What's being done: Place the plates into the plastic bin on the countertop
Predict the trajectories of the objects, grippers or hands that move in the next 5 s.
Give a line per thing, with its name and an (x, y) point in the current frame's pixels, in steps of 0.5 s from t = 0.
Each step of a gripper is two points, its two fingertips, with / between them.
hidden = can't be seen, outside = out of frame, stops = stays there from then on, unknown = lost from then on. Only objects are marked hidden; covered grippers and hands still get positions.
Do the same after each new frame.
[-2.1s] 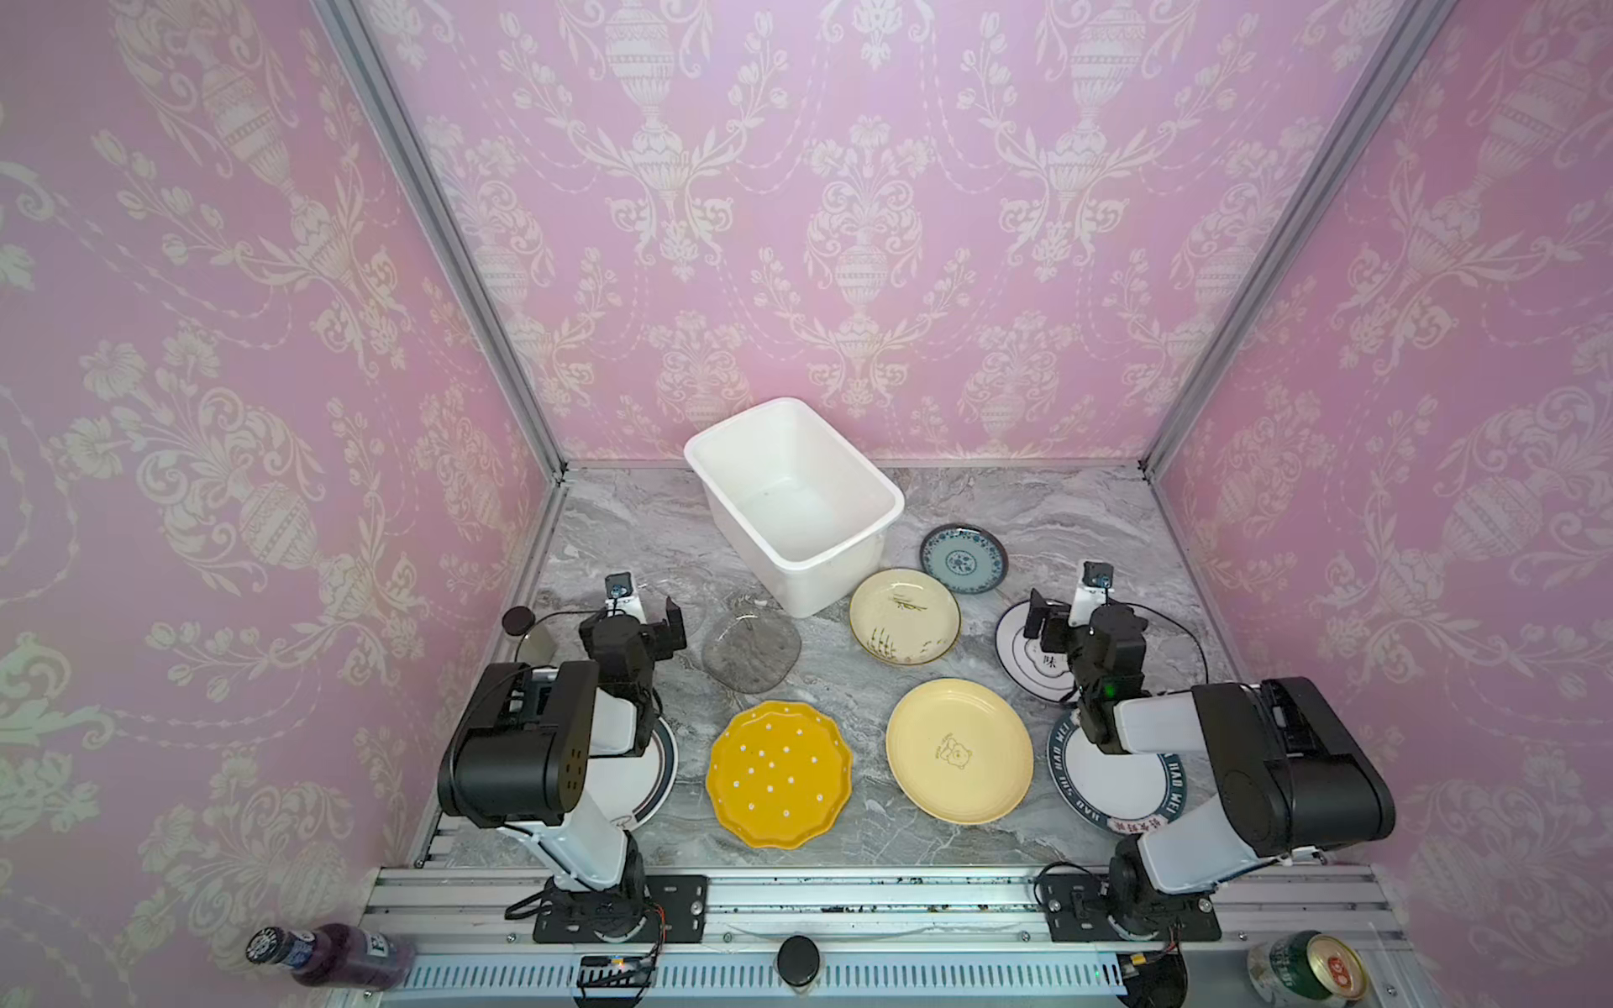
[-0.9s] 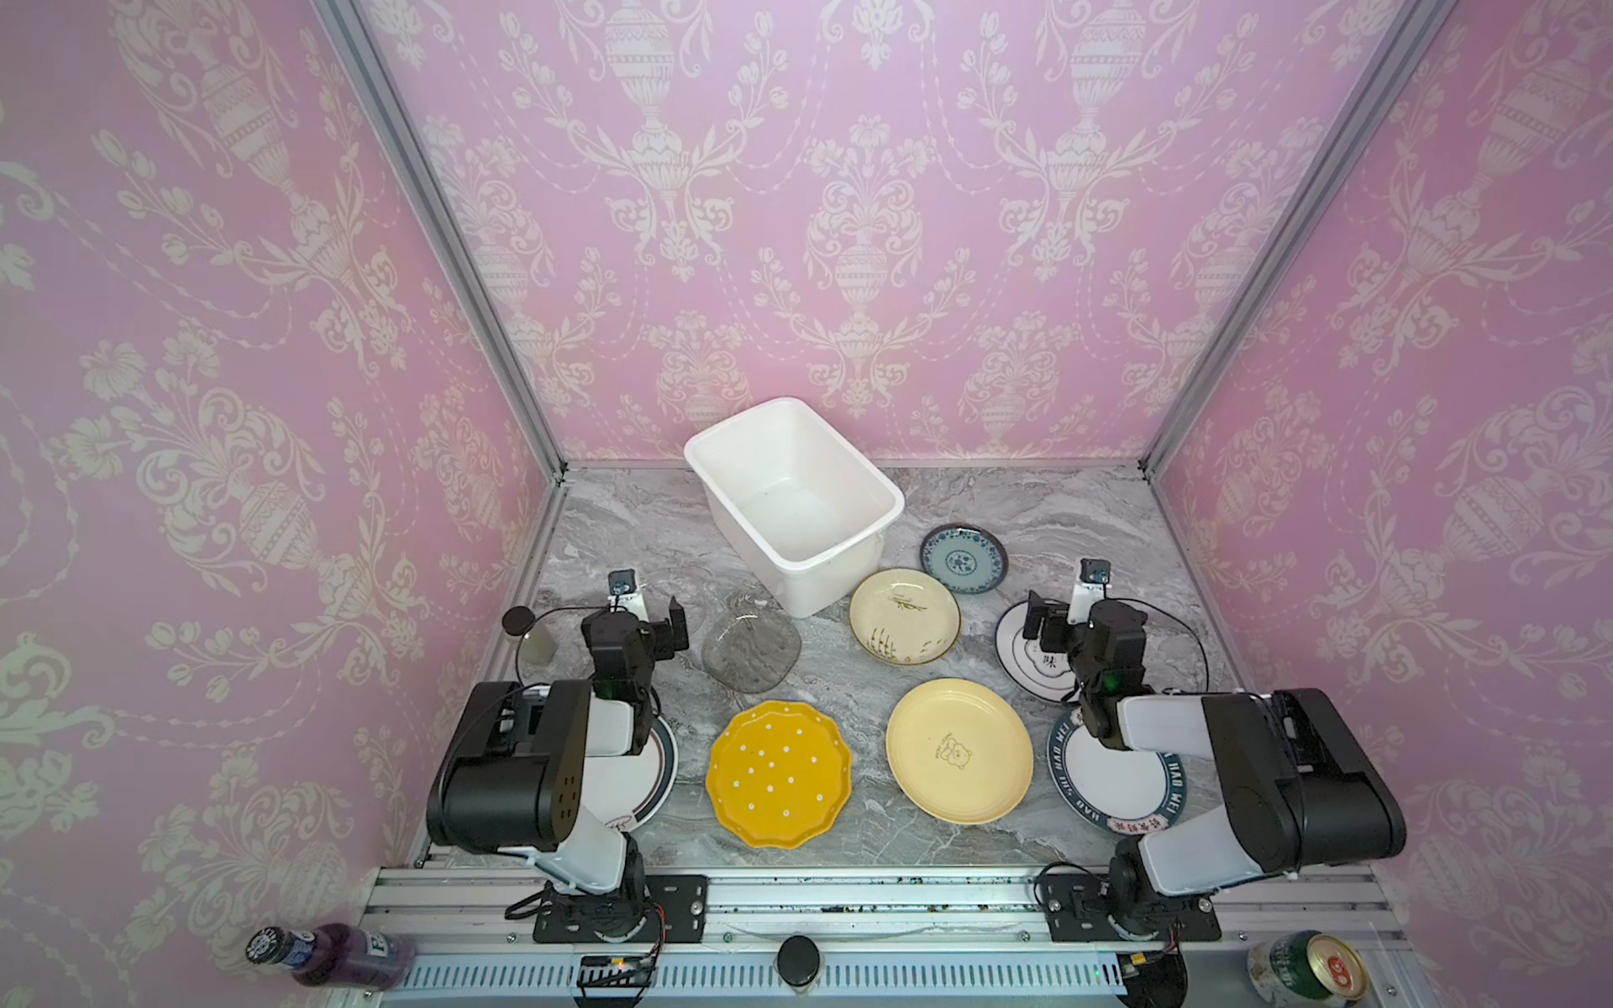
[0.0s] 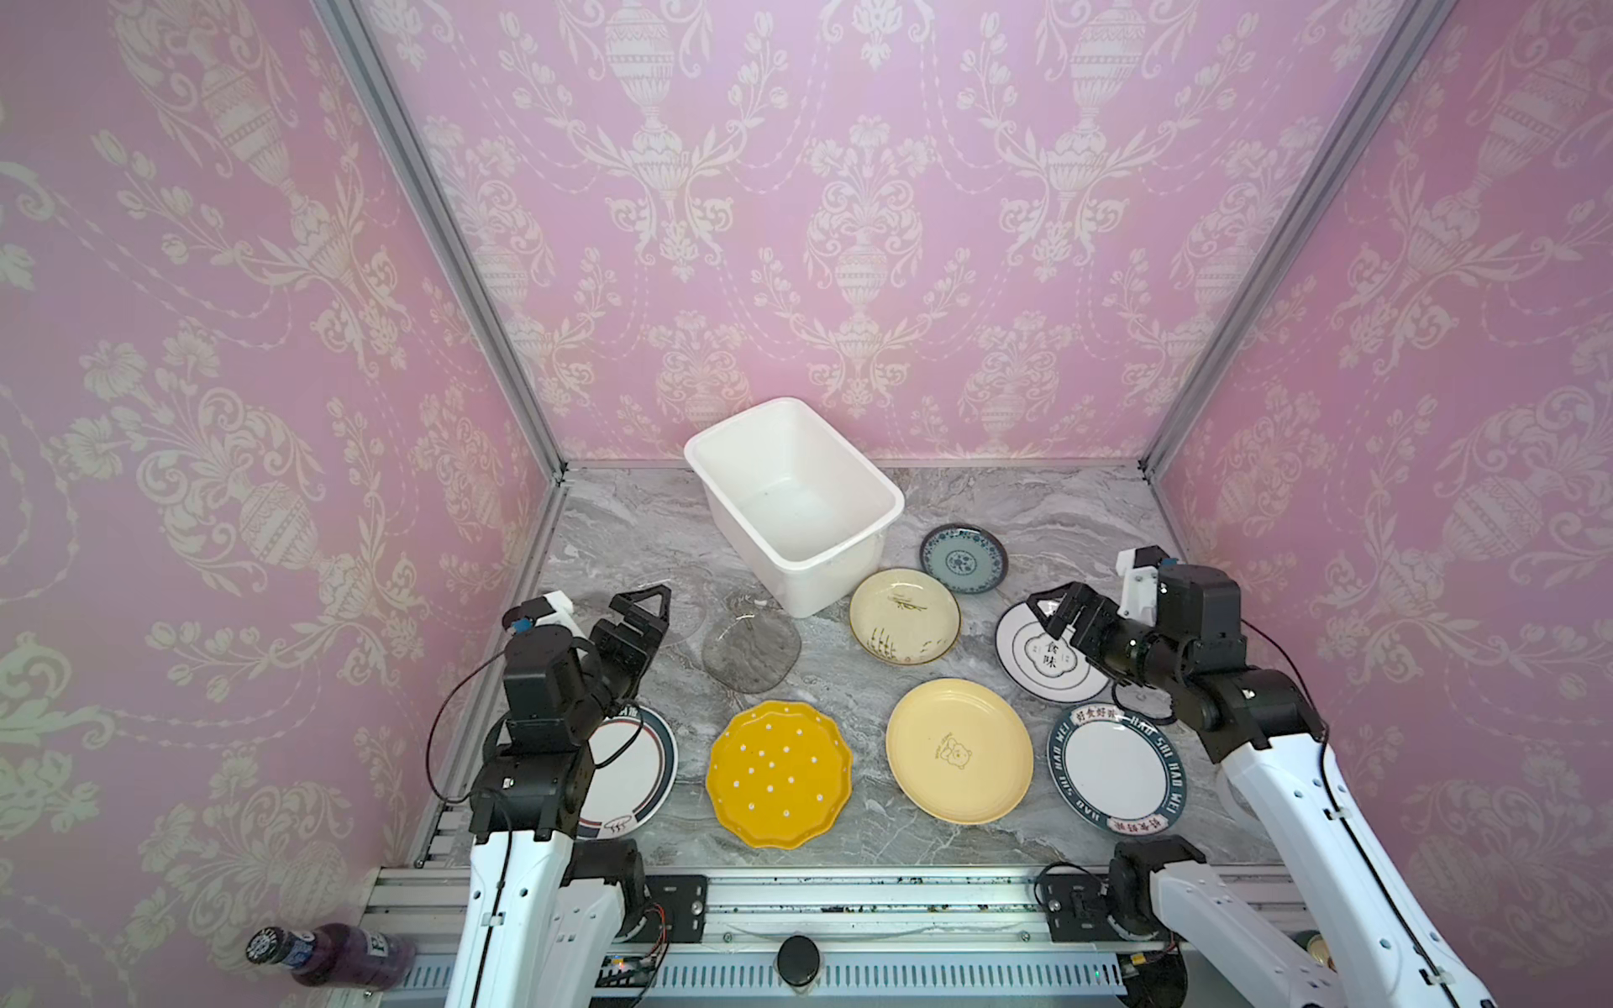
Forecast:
pale yellow plate: (960, 751) (960, 751) (960, 751) (960, 751) (956, 749) (943, 745) (938, 742) (935, 741) (929, 725) (926, 712) (932, 696)
robot's left gripper: (645, 641)/(668, 590) (786, 679)/(841, 645) (826, 706)/(884, 679) (869, 709)/(927, 685) (870, 715)/(925, 688) (873, 731)/(924, 705) (875, 735)/(925, 708) (849, 702)/(900, 678) (844, 713)/(894, 698) (876, 700)/(887, 696) (876, 696)/(882, 693)
robot's right gripper: (1029, 600)/(1073, 633) (993, 724)/(1049, 755) (998, 756)/(1053, 788) (984, 758)/(1032, 789) (976, 757)/(1017, 784) (980, 758)/(1004, 773) (990, 766)/(995, 769) (997, 769)/(998, 770) (992, 752)/(994, 753) (990, 745)/(991, 746) (975, 708)/(1000, 727)

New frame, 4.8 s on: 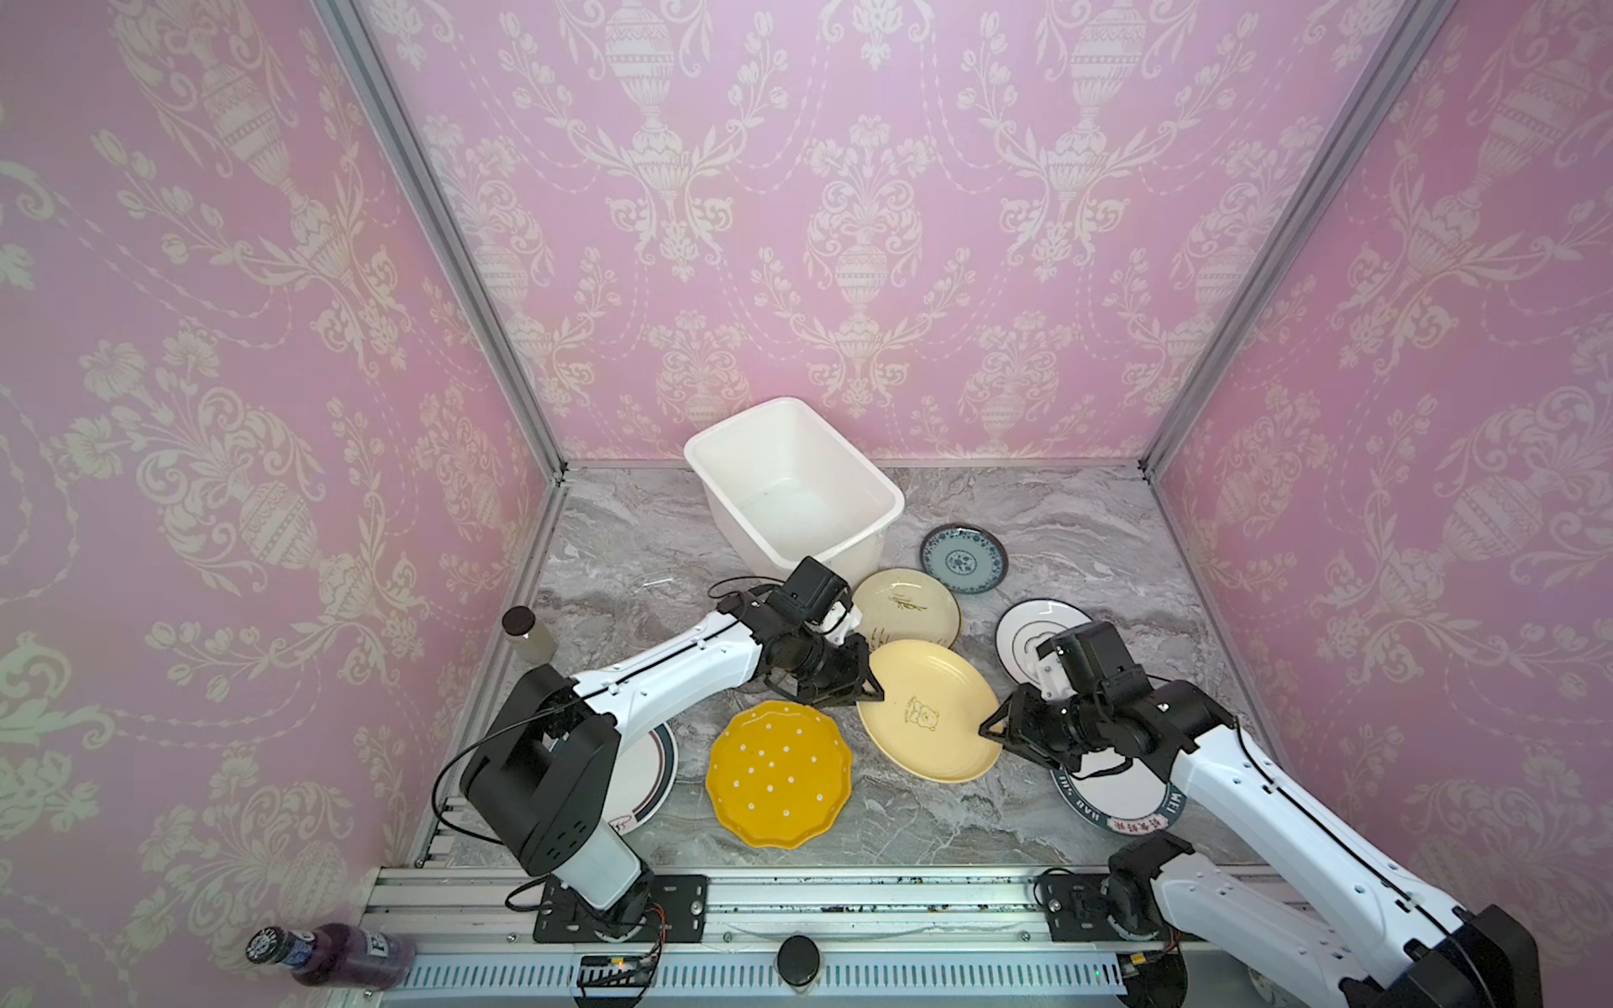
pale yellow plate: (927, 711) (939, 675) (945, 648) (926, 602) (878, 512) (821, 456) (780, 443) (776, 457) (775, 472) (783, 498) (787, 513)
robot's left gripper: (875, 699)/(882, 697) (887, 674)/(892, 670) (892, 658)/(897, 654) (856, 616)/(879, 595) (729, 546)/(764, 522) (698, 562)/(739, 538) (691, 569)/(732, 544) (689, 583)/(729, 558) (685, 588)/(723, 562) (684, 604)/(722, 578) (678, 609)/(716, 581)
robot's right gripper: (980, 731)/(997, 741) (975, 685)/(996, 703) (984, 669)/(991, 675) (990, 639)/(995, 643) (938, 537)/(942, 543) (848, 465)/(851, 471) (807, 465)/(811, 471) (800, 470)/(804, 476) (800, 491)/(803, 496) (798, 520)/(805, 528) (792, 516)/(806, 533)

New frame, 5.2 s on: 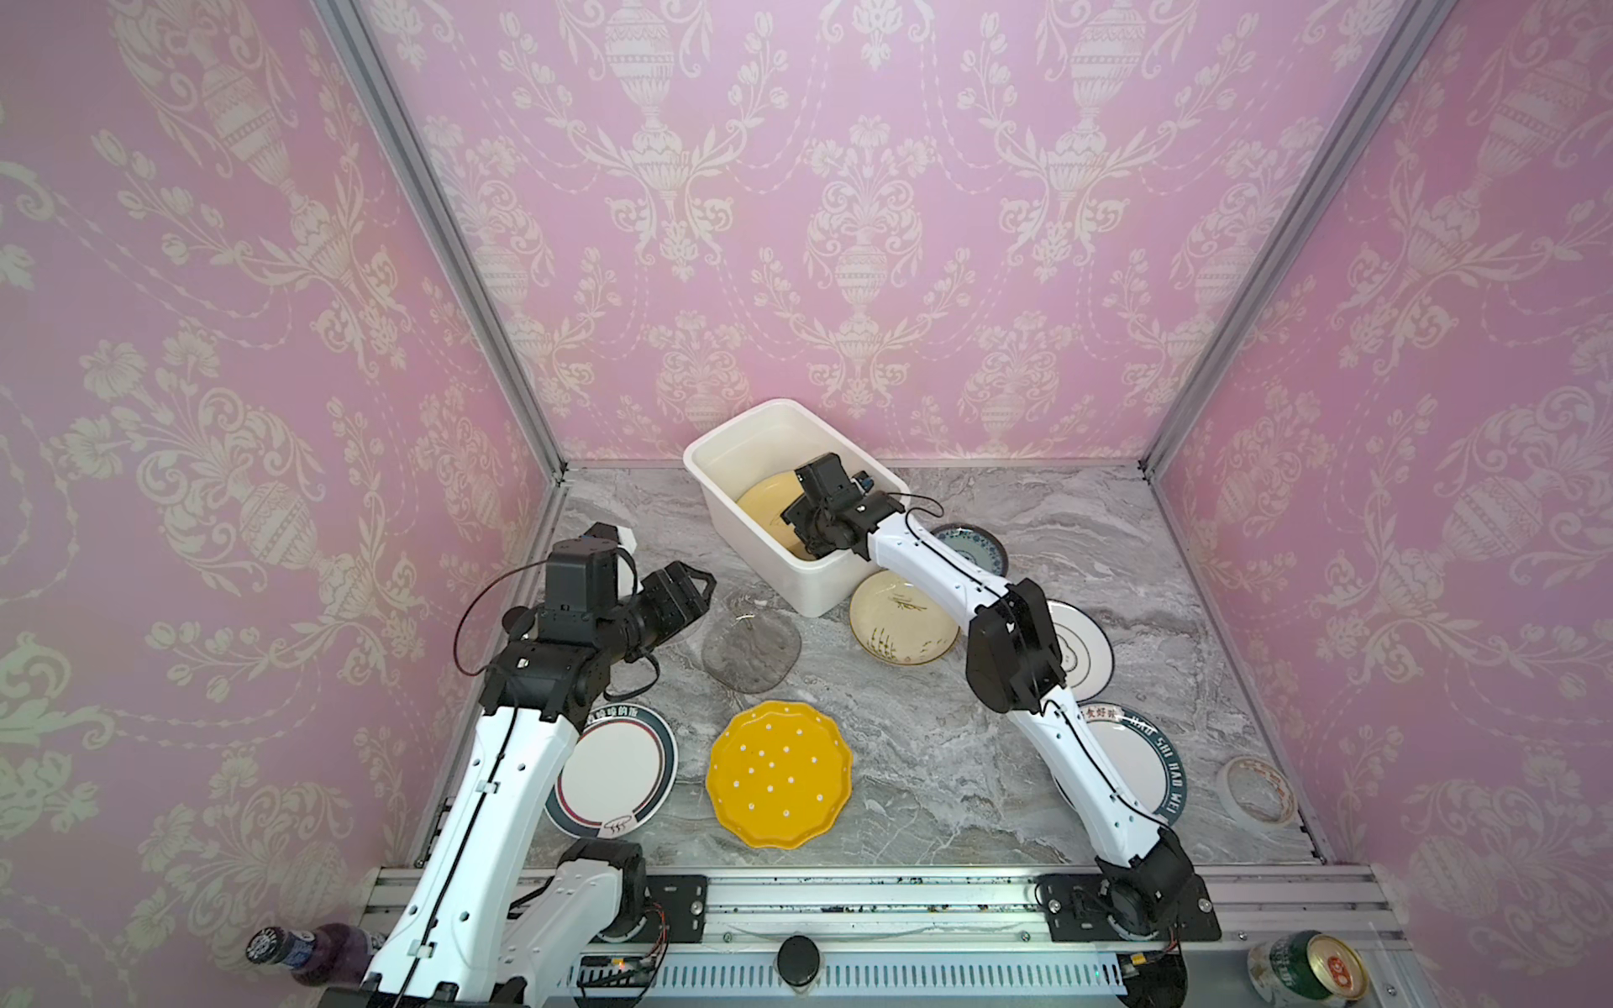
yellow polka-dot plate: (779, 774) (779, 774) (779, 774) (779, 774) (779, 774) (779, 774) (779, 774) (779, 774) (786, 766) (797, 756) (811, 752)
robot's left gripper: (675, 608)/(713, 580) (671, 607)/(708, 579) (660, 594)/(699, 566) (672, 676)/(711, 640) (669, 759)/(723, 709) (676, 786)/(731, 739) (681, 782)/(735, 739) (699, 777)/(750, 740) (718, 773)/(764, 745) (734, 771)/(780, 746) (742, 763)/(788, 740)
robot's right gripper: (790, 513)/(810, 537) (787, 499)/(823, 539) (785, 462)/(830, 500) (777, 455)/(838, 476) (846, 653)/(907, 663) (850, 726)/(903, 749) (820, 751)/(870, 779) (802, 747)/(848, 778) (812, 743)/(849, 775) (824, 746)/(850, 769) (846, 752)/(856, 760)

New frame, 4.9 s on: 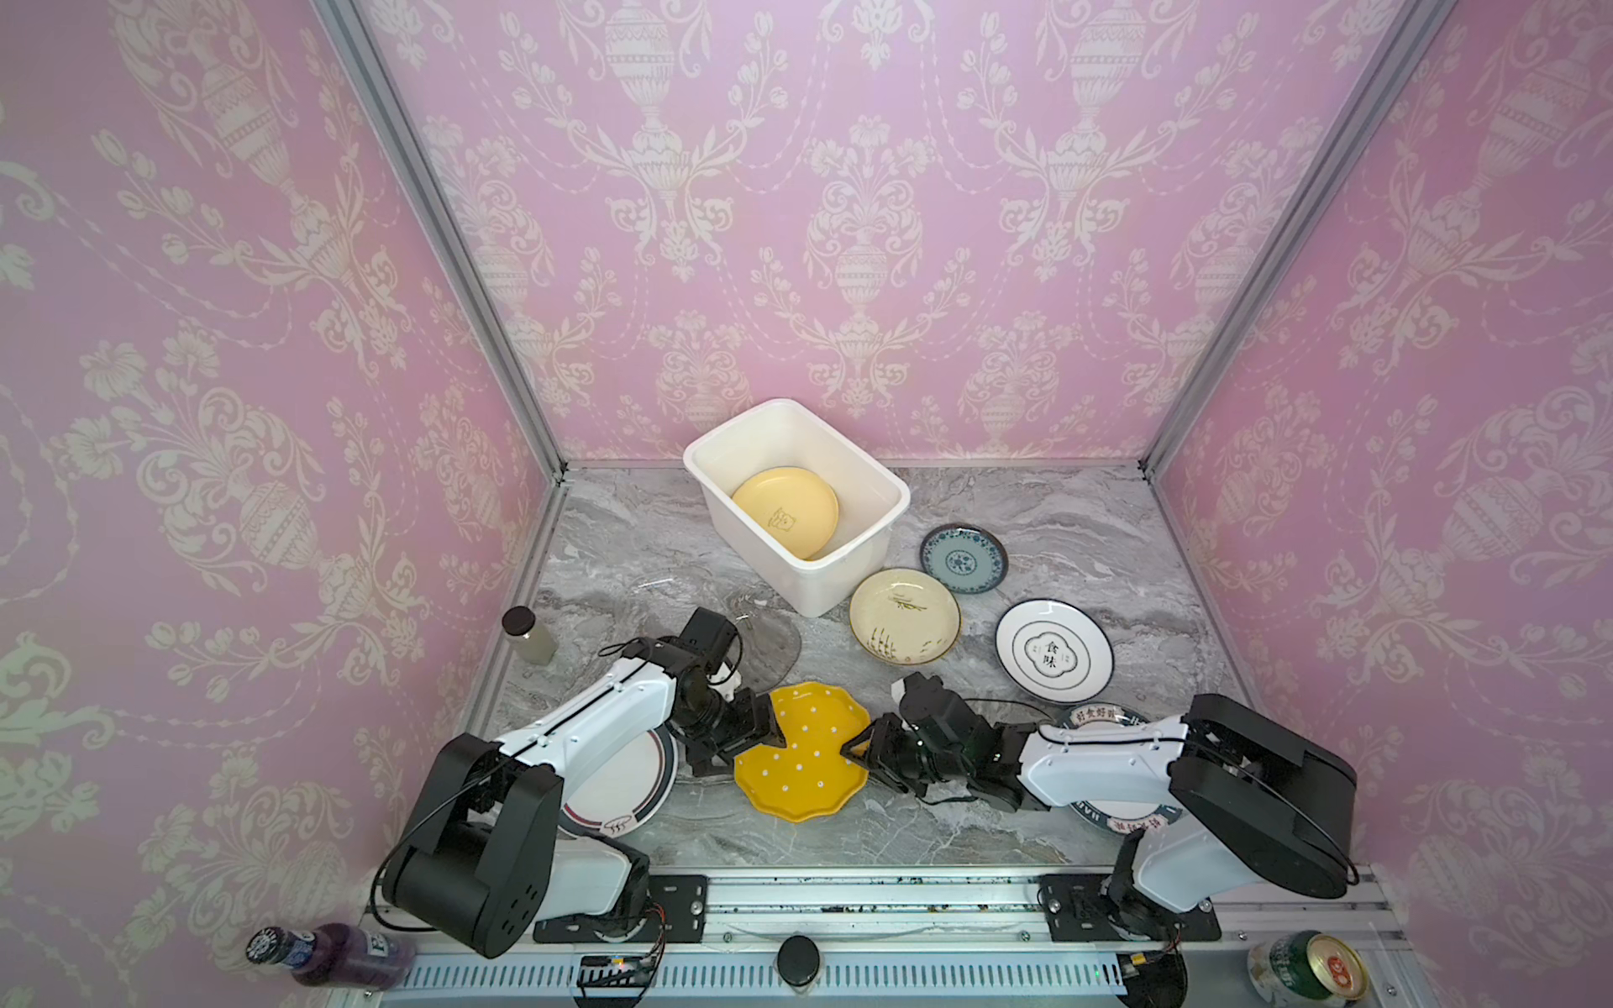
yellow polka-dot plate: (804, 751) (842, 758) (851, 700) (841, 598) (815, 515) (788, 467) (777, 457) (774, 463) (777, 488) (788, 516) (784, 514)
robot's left gripper: (739, 768)/(785, 745) (751, 742)/(800, 718) (738, 633)/(797, 616) (683, 566)/(752, 553) (665, 566)/(732, 549) (658, 568)/(720, 540) (671, 568)/(733, 541) (678, 582)/(739, 555) (680, 589)/(740, 562) (681, 599)/(742, 572) (677, 610)/(740, 584)
robot's right gripper: (841, 751)/(854, 762) (869, 753)/(877, 760) (941, 694)/(950, 701) (899, 562)/(907, 571) (865, 528)/(872, 537) (826, 466)/(832, 476) (813, 470)/(817, 480) (804, 472)/(807, 481) (811, 500)/(815, 509) (819, 519)/(824, 528) (808, 507)/(812, 516)

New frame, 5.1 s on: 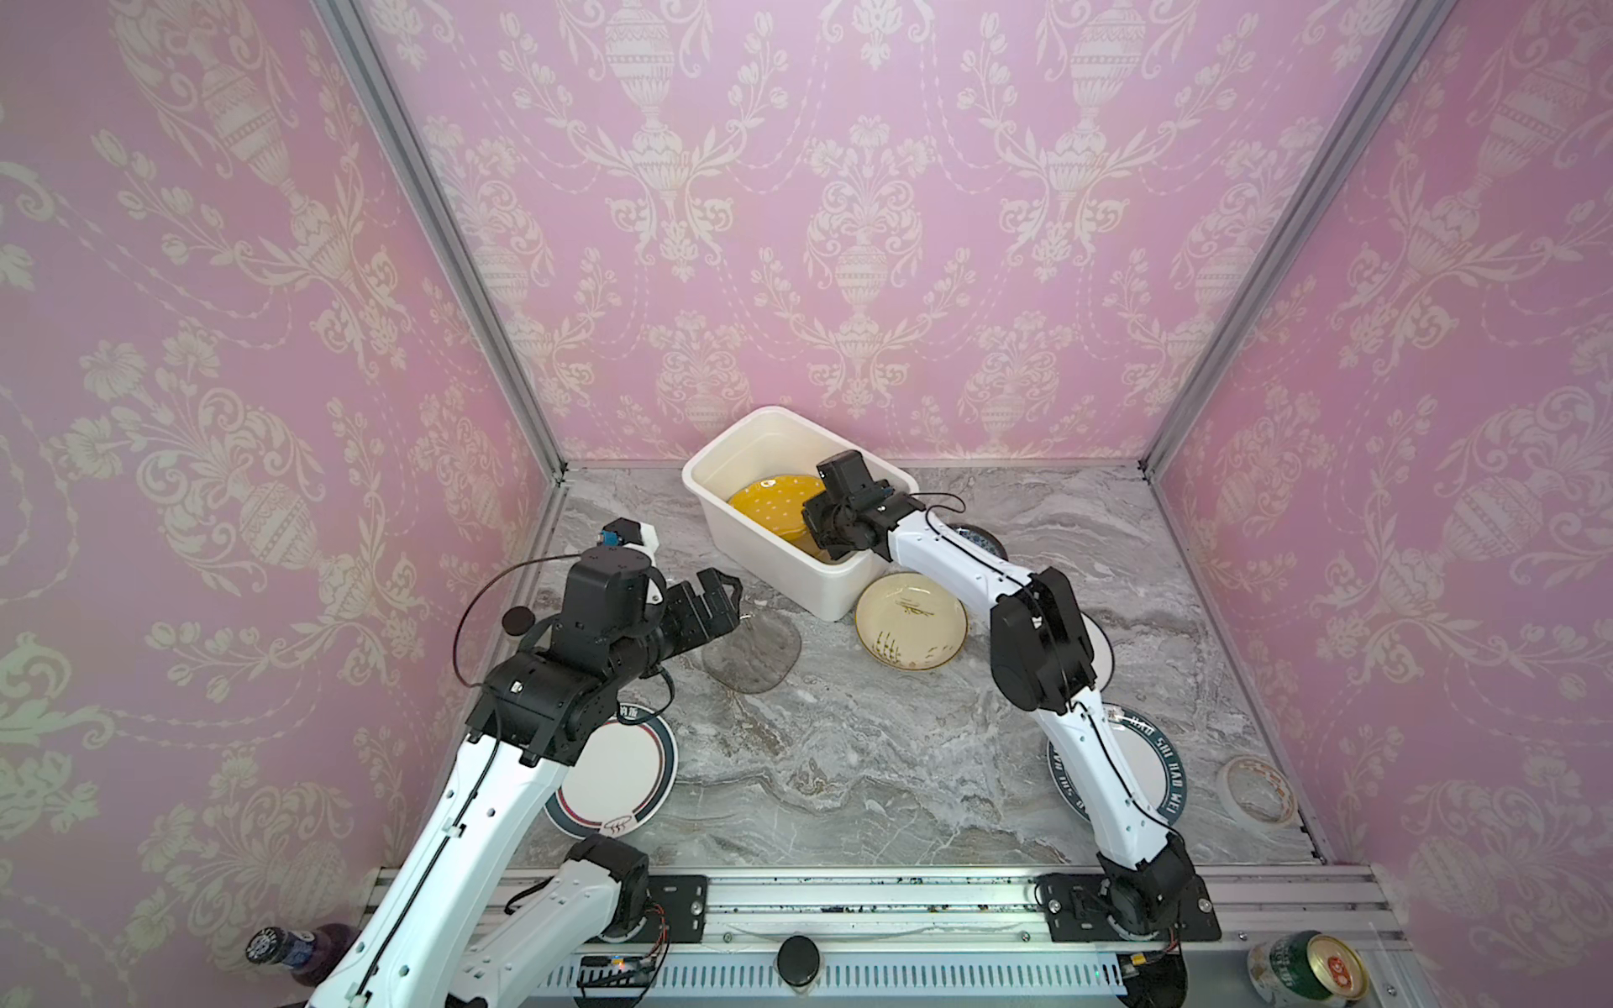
robot's left gripper: (677, 612)/(739, 585) (676, 613)/(738, 587) (673, 612)/(735, 585) (649, 607)/(715, 581) (633, 611)/(700, 586) (697, 619)/(754, 596) (758, 650)/(816, 630) (846, 659)/(907, 644) (948, 612)/(1008, 604) (990, 600)/(1048, 597) (991, 600)/(1048, 600)
robot's right gripper: (808, 515)/(813, 524) (802, 510)/(813, 531) (803, 502)/(821, 534) (806, 452)/(827, 489) (833, 421)/(866, 454) (933, 497)/(970, 518) (1037, 563)/(1065, 593) (1083, 603)/(1106, 642) (1105, 621)/(1132, 661) (1100, 645)/(1129, 681) (1099, 641)/(1126, 675)

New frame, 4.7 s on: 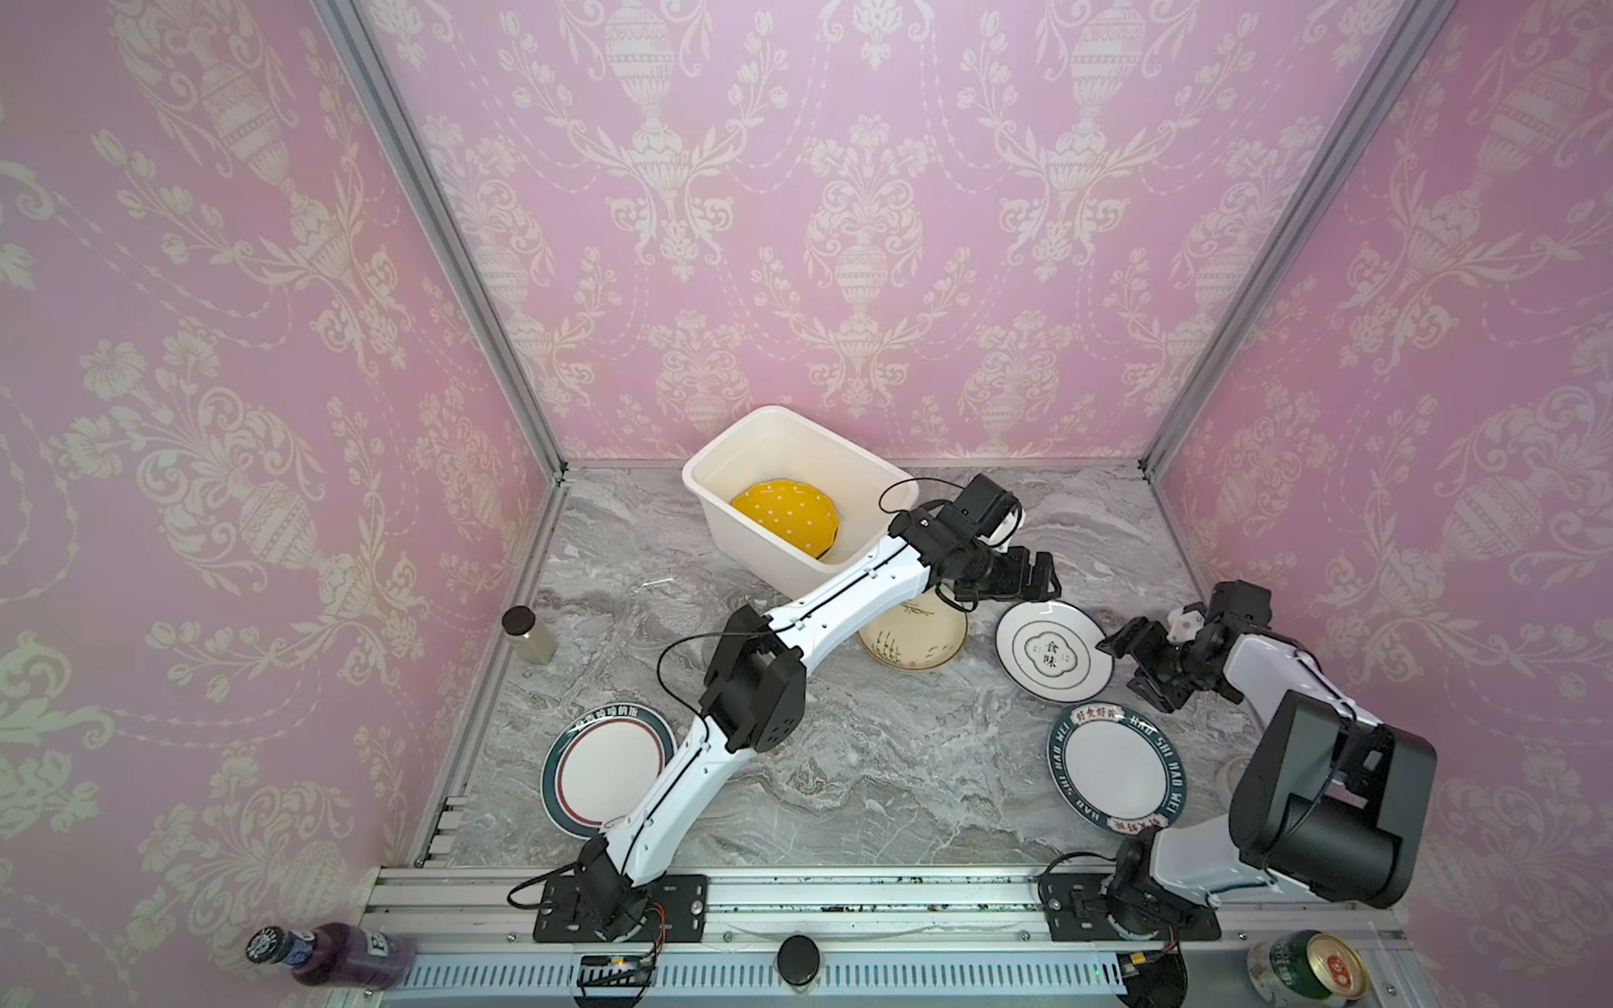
white plate with thin dark rim: (1053, 650) (1053, 650) (1053, 650) (1052, 650) (1049, 644) (1044, 638) (1040, 634) (1038, 631) (1036, 622) (1050, 565) (1049, 526)
robot's left gripper: (1000, 592)/(1057, 591) (985, 612)/(1040, 613) (984, 622)/(1037, 621) (994, 625)/(1040, 621) (992, 623)/(1037, 617) (985, 614)/(1030, 607) (985, 614)/(1029, 607) (983, 611)/(1027, 604) (986, 616)/(1032, 610) (987, 557)/(1032, 550) (992, 531)/(1032, 523)
robot's right gripper: (1099, 647)/(1128, 683) (1095, 642)/(1121, 675) (1091, 634)/(1111, 663) (1090, 631)/(1105, 655) (1093, 624)/(1104, 644) (1082, 629)/(1092, 645) (1088, 623)/(1095, 634) (1088, 633)/(1090, 637) (1088, 628)/(1089, 630) (1106, 574)/(1107, 575) (1107, 540)/(1107, 542)

